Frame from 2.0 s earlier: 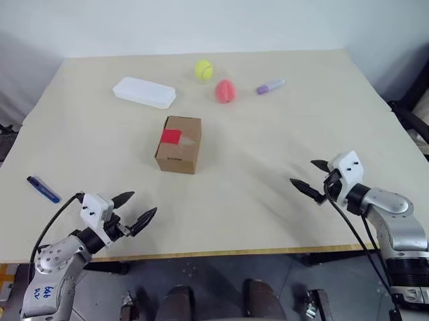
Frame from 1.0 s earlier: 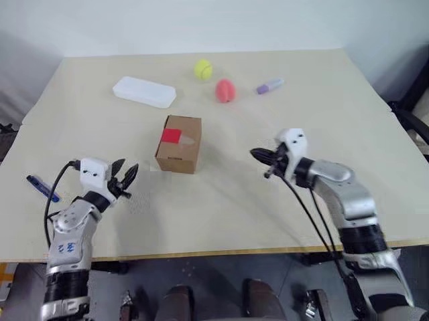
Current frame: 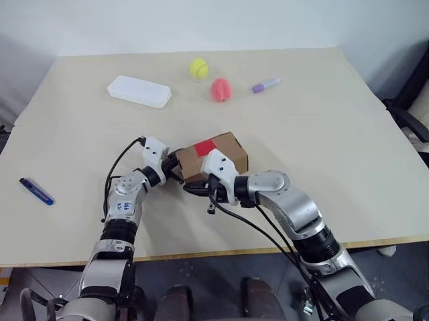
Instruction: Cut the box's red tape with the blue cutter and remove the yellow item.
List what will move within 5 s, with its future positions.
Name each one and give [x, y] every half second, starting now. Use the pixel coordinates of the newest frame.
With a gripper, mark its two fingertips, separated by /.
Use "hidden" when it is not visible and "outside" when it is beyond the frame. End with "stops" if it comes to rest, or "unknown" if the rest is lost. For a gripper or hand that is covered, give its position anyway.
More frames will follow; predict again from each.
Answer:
cardboard box with red tape: [212, 159] [217, 179] [219, 178] [222, 177] [232, 181] [241, 186] stops
blue cutter: [38, 191] [38, 191] [43, 187] [47, 184] [51, 181] [52, 181] [50, 182] [47, 184] stops
left gripper: [180, 151]/[182, 154] [169, 161]/[171, 163] [173, 183]/[175, 185] [183, 170]/[186, 173] [201, 162]/[203, 165] [205, 162]/[208, 166] [178, 165]/[186, 172] [125, 161]/[154, 172] [51, 188]/[93, 184] [32, 183]/[65, 180] [31, 182]/[58, 178]
right gripper: [184, 186]/[183, 189] [190, 151]/[189, 154] [258, 137]/[257, 140] [255, 173]/[253, 176] [261, 198]/[259, 200] [283, 198]/[281, 201] [310, 170]/[304, 181] [287, 126]/[273, 151] [258, 124]/[250, 151] [246, 125]/[241, 153] [244, 124]/[238, 152]

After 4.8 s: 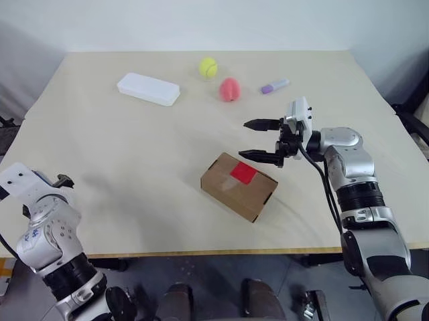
blue cutter: [45, 185] hidden hidden [44, 189] [111, 170] [150, 211] [167, 232] [170, 234] stops
left gripper: [30, 180]/[59, 176] [34, 185]/[56, 181] [34, 181]/[46, 180] [37, 179]/[41, 182] [104, 182]/[108, 184] [136, 214]/[138, 220] [152, 230]/[152, 237] [156, 231]/[156, 238] [159, 231]/[159, 238] stops
right gripper: [243, 124]/[238, 153] [244, 123]/[238, 151] [244, 121]/[238, 149] [245, 120]/[239, 148] [247, 123]/[243, 156] [235, 165]/[236, 197] [215, 207]/[215, 222] [198, 223]/[197, 227] [187, 226]/[189, 230] [184, 228]/[187, 233] [183, 226]/[187, 232]

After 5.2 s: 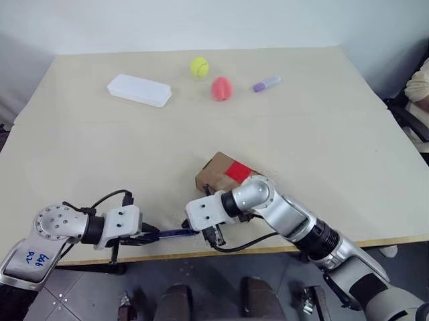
blue cutter: [172, 233] [172, 233] [173, 233] [173, 223] [166, 184] [177, 150] [193, 144] [196, 143] [198, 133] [211, 120] [257, 128]
left gripper: [160, 231]/[160, 238] [160, 231]/[160, 238] [161, 231]/[161, 238] [160, 222]/[161, 228] [151, 188]/[154, 193] [163, 153]/[166, 160] [179, 147]/[183, 153] [182, 146]/[185, 152] [151, 140]/[167, 164] [161, 161]/[177, 190] [214, 167]/[219, 177]
right gripper: [182, 224]/[186, 231] [186, 227]/[190, 233] [177, 228]/[181, 234] [180, 211]/[182, 220] [210, 149]/[207, 165] [205, 124]/[194, 137] [192, 143]/[187, 150] [191, 145]/[188, 150] [198, 133]/[196, 138] [212, 121]/[210, 125] [254, 130]/[252, 134]

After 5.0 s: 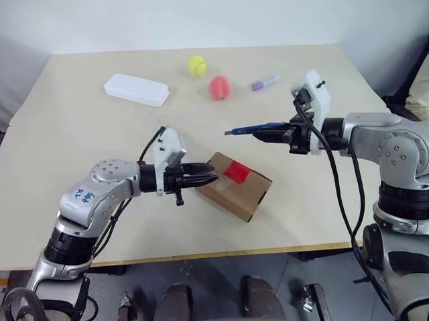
blue cutter: [257, 128] [259, 142] [260, 153] [259, 150] [261, 153] [261, 150] [262, 156] [266, 159] [270, 162] [275, 165] [283, 170]
left gripper: [214, 167]/[219, 177] [218, 175]/[220, 179] [220, 176]/[222, 179] stops
right gripper: [254, 130]/[252, 134] [255, 144]/[253, 148] [256, 155]/[255, 159] [256, 152]/[254, 156] [259, 156]/[257, 160] [259, 154]/[257, 157] [261, 159]/[259, 162] [265, 162]/[263, 165] [269, 165]/[267, 168] [275, 169]/[273, 172] [283, 173]/[281, 176]

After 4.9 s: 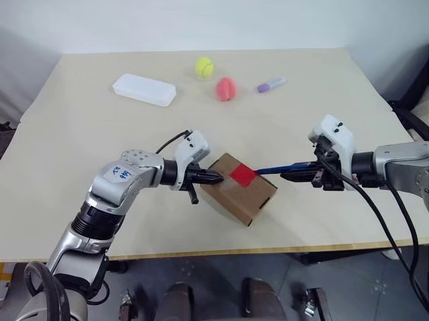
blue cutter: [282, 169] [286, 172] [279, 159] [284, 166] [281, 162] [278, 163] [275, 162] [273, 160] [277, 162] [281, 163] [271, 161]
right gripper: [282, 173]/[280, 176] [287, 175]/[285, 179] [280, 161]/[278, 165] [284, 169]/[282, 173] [282, 165]/[280, 168] [279, 166]/[277, 169] [275, 165]/[273, 168] [273, 163]/[271, 167] [276, 165]/[274, 169] [280, 167]/[278, 171] [270, 164]/[268, 167]

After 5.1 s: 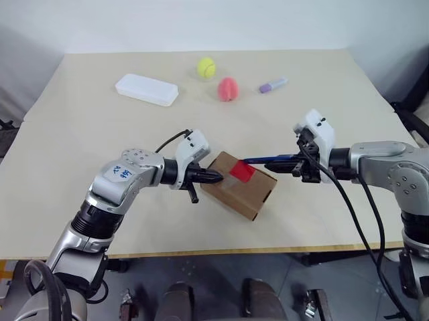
blue cutter: [267, 160] [270, 164] [276, 170] [275, 166] [270, 158] [260, 163] [263, 164] [269, 168] stops
left gripper: [222, 175]/[224, 179] [222, 176]/[224, 179] [223, 177]/[224, 180] [222, 177]/[224, 180] [220, 179]/[221, 183] stops
right gripper: [266, 162]/[264, 166] [269, 167]/[267, 170] [275, 174]/[273, 177] [274, 170]/[272, 173] [269, 161]/[267, 164] [258, 166]/[256, 169] [261, 167]/[259, 170] [266, 171]/[264, 174] stops

